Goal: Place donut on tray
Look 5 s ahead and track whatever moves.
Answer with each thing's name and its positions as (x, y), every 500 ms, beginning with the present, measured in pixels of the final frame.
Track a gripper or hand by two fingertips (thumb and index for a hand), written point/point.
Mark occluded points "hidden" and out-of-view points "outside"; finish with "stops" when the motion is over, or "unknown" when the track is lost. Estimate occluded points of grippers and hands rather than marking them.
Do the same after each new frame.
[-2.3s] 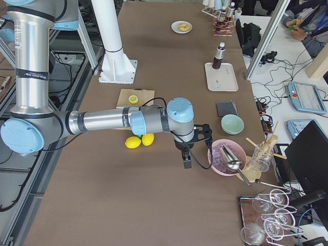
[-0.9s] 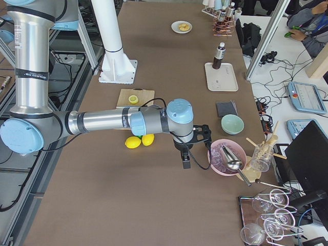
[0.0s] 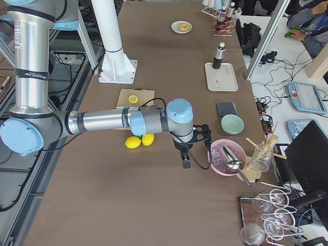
robot's left gripper: outside outside outside outside outside outside outside outside outside (182, 6)/(180, 10) (182, 12)/(181, 17)

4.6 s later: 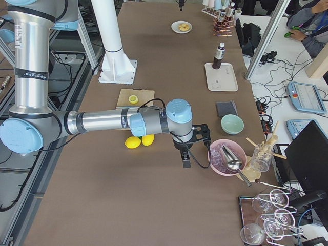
white round plate: (181, 27) (181, 27) (181, 27) (181, 27) (181, 27) (185, 29) (192, 31) (191, 40) (184, 51) (180, 58) (181, 61)
golden donut: (184, 27) (184, 27) (184, 27) (184, 27) (184, 27) (188, 29) (194, 31) (194, 40) (187, 50) (183, 57) (184, 61)
robot's left gripper: (183, 7)/(181, 12) (182, 14)/(181, 18) (182, 17)/(181, 21) (181, 20)/(180, 23) (181, 21)/(180, 23) (182, 23)/(182, 23) (191, 26)/(191, 26) (186, 36)/(186, 36) (178, 47)/(178, 47) (175, 52)/(175, 53) (176, 58)/(176, 58)
robot's right gripper: (184, 148)/(187, 165) (184, 148)/(187, 165) (184, 147)/(187, 165) (184, 147)/(187, 164) (184, 146)/(187, 164) (184, 145)/(187, 162) (185, 140)/(189, 157) (190, 123)/(191, 138) (190, 105)/(190, 119) (186, 87)/(184, 99) (180, 75)/(178, 87)

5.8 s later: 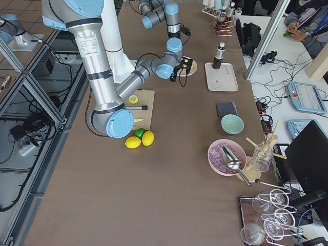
white round plate: (183, 66) (183, 67) (182, 67) (181, 66) (190, 67) (201, 69) (213, 71) (219, 73) (223, 76) stops
golden donut: (187, 66) (186, 66) (186, 66) (185, 65) (194, 67) (206, 70) (218, 72) (223, 75) (227, 78) stops
robot's left gripper: (176, 59)/(176, 59) (176, 59)/(176, 59) (176, 59)/(176, 59) (175, 58)/(177, 59) (176, 51)/(180, 55) (176, 45)/(181, 49) (177, 37)/(182, 41) stops
robot's right gripper: (177, 72)/(174, 81) (176, 74)/(175, 80) (175, 76)/(175, 77) (175, 75)/(175, 76) (180, 76)/(179, 76) (196, 78)/(196, 79) (208, 79)/(207, 79) (212, 79)/(212, 79) (214, 81)/(213, 81) (211, 80)/(211, 80) (215, 77)/(211, 80)

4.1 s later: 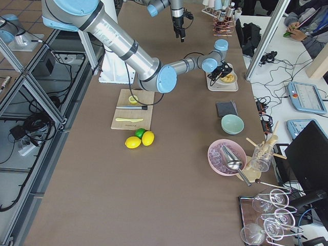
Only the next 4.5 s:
hand on the right: (292, 30)/(289, 32) (292, 30)/(289, 32) (294, 29)/(291, 31) (296, 27)/(293, 30) (299, 25)/(295, 28) (302, 22)/(297, 25) stops
robot's left gripper: (177, 39)/(182, 43) (178, 39)/(182, 43) (179, 38)/(183, 42) (181, 30)/(185, 35) (186, 17)/(186, 23) (189, 4)/(187, 10) outside/(185, 2) outside stops
robot's right gripper: (213, 81)/(213, 81) (211, 80)/(211, 80) (216, 76)/(211, 80) (220, 71)/(214, 79) (215, 86)/(213, 96) (209, 107)/(210, 120) (205, 127)/(207, 142) (200, 138)/(203, 155) (197, 139)/(200, 157) (196, 141)/(198, 159)

